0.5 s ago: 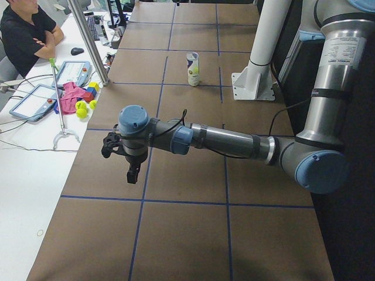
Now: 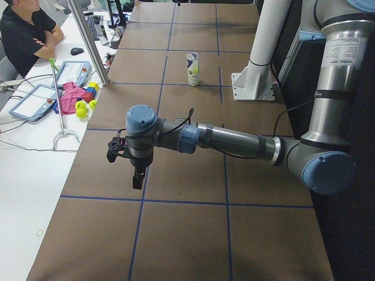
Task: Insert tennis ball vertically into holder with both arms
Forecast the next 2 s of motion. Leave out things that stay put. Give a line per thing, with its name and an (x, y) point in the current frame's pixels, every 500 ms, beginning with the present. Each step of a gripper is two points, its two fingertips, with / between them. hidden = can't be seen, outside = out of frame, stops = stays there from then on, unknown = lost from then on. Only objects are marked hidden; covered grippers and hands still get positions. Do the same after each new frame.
robot's left gripper: (140, 188)/(145, 168) (147, 194)/(152, 174) (154, 196)/(158, 176) (160, 198)/(163, 177) (165, 196)/(167, 175)

